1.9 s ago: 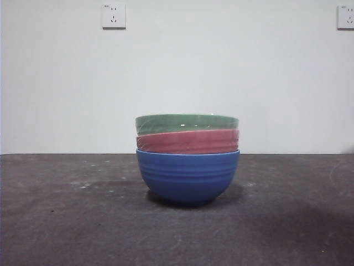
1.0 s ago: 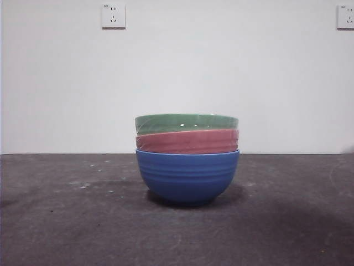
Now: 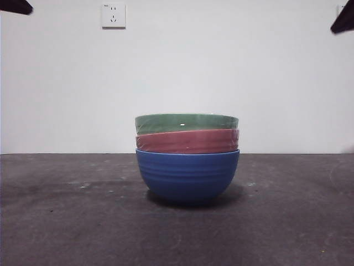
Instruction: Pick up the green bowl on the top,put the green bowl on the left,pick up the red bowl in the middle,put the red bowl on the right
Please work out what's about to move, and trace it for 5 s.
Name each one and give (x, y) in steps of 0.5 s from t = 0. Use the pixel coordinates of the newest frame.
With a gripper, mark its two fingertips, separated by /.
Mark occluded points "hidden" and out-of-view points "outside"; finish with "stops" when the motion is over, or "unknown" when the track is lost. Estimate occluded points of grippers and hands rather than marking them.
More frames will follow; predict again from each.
green bowl: (187, 142) (187, 142) (187, 142) (187, 142) (179, 135) (137, 72) (83, 124) (55, 185) stops
left gripper: (32, 8)/(29, 13) (89, 9)/(78, 30) (186, 65)/(168, 78) (185, 110)/(173, 111) (188, 117)/(180, 114) (157, 48)/(151, 45) (107, 104)/(102, 100) (85, 152)/(70, 147) (54, 84)/(37, 82) outside outside
right gripper: (332, 29)/(335, 33) (323, 44)/(339, 56) (321, 42)/(341, 58) (321, 43)/(341, 58) (321, 43)/(341, 58) (321, 43)/(341, 58) (321, 43)/(341, 58) (304, 27)/(322, 44) (242, 26)/(258, 41) (172, 97)/(187, 102) (156, 132)/(173, 134)

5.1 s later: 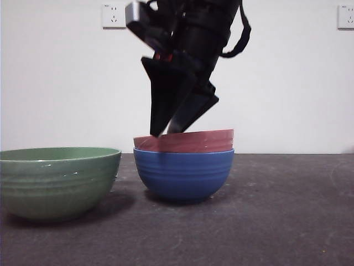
red bowl: (184, 157) (185, 157) (183, 144) (208, 126) (281, 141) (300, 176) (300, 183) stops
left gripper: outside outside outside outside outside outside (8, 7)/(3, 9) (9, 1)/(6, 2) outside outside outside
right gripper: (154, 135)/(171, 137) (160, 144)/(167, 140) (156, 129)/(163, 126) (179, 108)/(185, 105) (247, 120)/(253, 117) (252, 140)/(262, 138) (238, 75)/(257, 78) (309, 12)/(312, 15) (329, 31)/(331, 34) stops

